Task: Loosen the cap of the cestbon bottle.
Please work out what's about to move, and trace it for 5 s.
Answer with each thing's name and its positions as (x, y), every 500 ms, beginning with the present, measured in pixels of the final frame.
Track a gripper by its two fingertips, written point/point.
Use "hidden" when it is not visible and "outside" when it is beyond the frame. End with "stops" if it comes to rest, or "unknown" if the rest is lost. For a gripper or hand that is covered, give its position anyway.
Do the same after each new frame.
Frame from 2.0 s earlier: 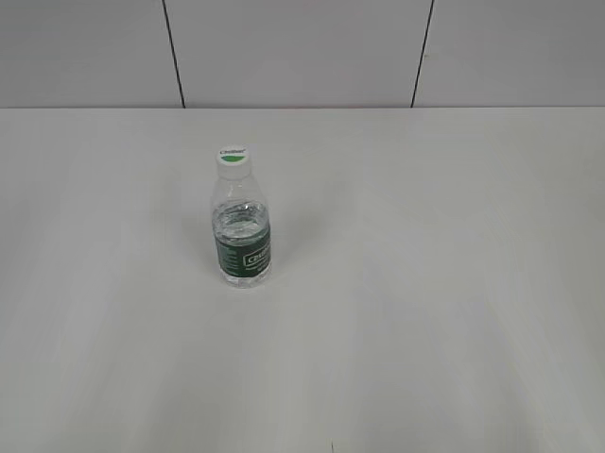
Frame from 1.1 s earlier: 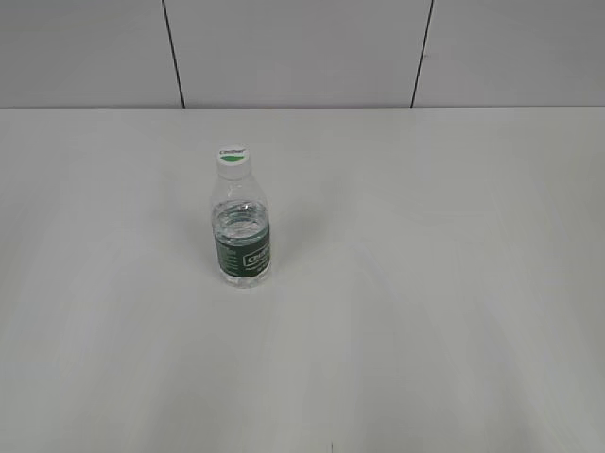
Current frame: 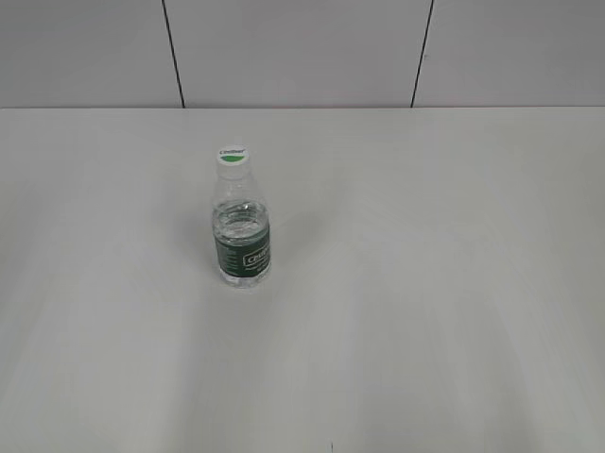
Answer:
robot's left gripper: outside outside (37, 90)/(65, 95) (149, 180)/(162, 192) (173, 234)/(178, 250) (169, 220)/(180, 246) (183, 209)/(200, 237) (197, 207)/(208, 239) (222, 228)/(225, 259) (225, 235)/(226, 266) (225, 227)/(229, 256)

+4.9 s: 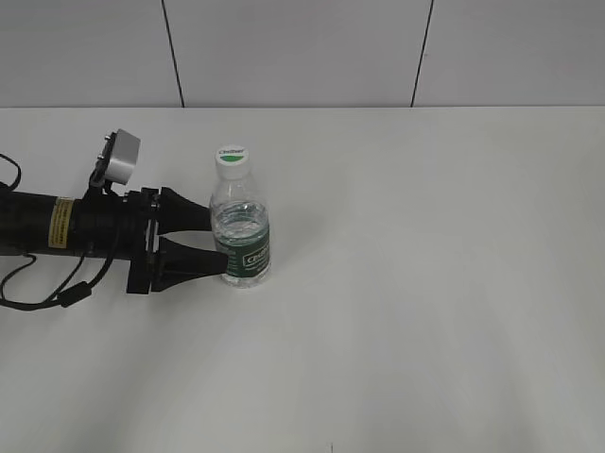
clear water bottle with green label: (240, 222) (242, 223) (244, 224) (245, 227) (245, 227) (246, 226) (254, 223) (269, 214) (284, 205) stops
robot's left gripper: (225, 230)/(228, 260) (248, 228)/(253, 257) (269, 234)/(278, 262) (271, 238)/(279, 265) (272, 241)/(278, 265) (275, 240)/(281, 263) (285, 228)/(287, 254) (323, 207)/(324, 235) (323, 216)/(323, 244) (319, 221)/(319, 249) (316, 222)/(317, 250)

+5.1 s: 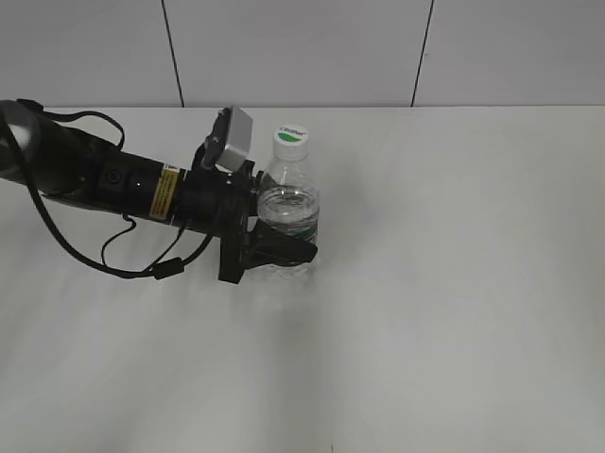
robot's right gripper: outside outside (454, 64)/(500, 82) (346, 75)/(390, 88) (305, 111)/(349, 121) (303, 112)/(347, 122) (308, 112)/(352, 121) (297, 116)/(342, 125) (274, 124)/(318, 131) (270, 140)/(312, 146) (264, 153)/(306, 159)

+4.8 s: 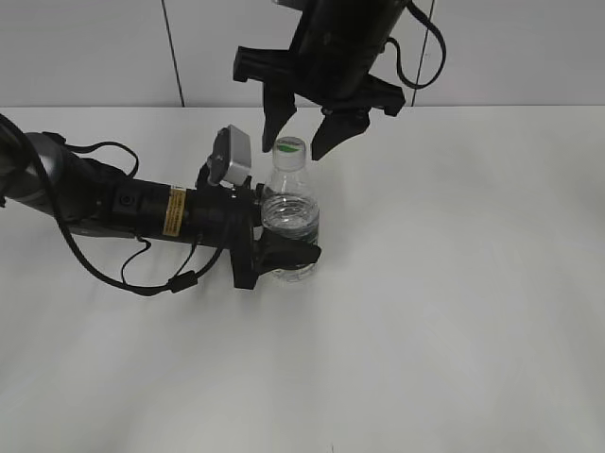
robot's right gripper: (266, 146)/(308, 152) (269, 157)/(305, 161) (273, 158)/(303, 160) (277, 165)/(304, 159) (282, 170)/(301, 157) (287, 173)/(297, 155) (293, 179)/(294, 157) (298, 179)/(288, 157) stops

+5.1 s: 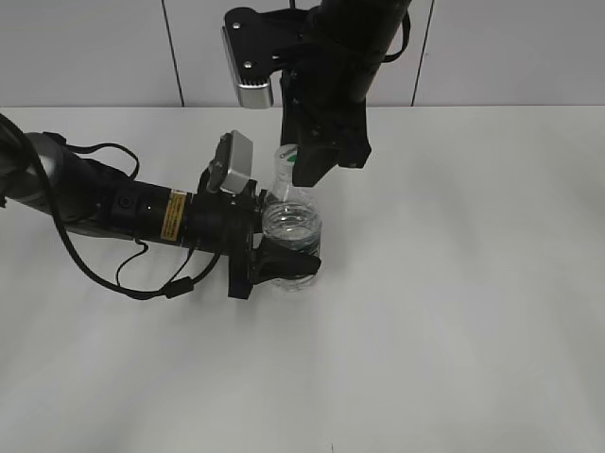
robot's right gripper: (302, 182)/(289, 155) (300, 174)/(288, 146) (300, 141)/(299, 112) (284, 80)/(318, 73) (274, 86)/(313, 90) (287, 109)/(326, 116) (282, 116)/(325, 125) (269, 142)/(313, 150) (265, 145)/(309, 152) (264, 152)/(309, 159) (264, 152)/(308, 158)

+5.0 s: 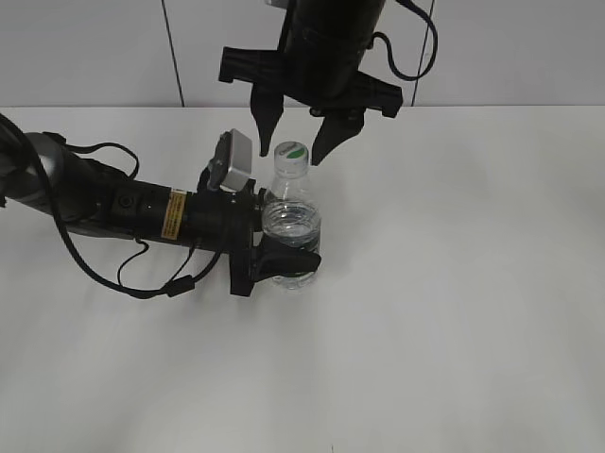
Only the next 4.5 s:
robot's right gripper: (264, 152)/(308, 158) (265, 152)/(309, 158) (269, 151)/(313, 156) (269, 151)/(313, 156) (268, 159)/(311, 164) (264, 164)/(307, 169) (270, 165)/(304, 168) (272, 169)/(303, 165) (280, 171)/(302, 159) (285, 175)/(297, 156)

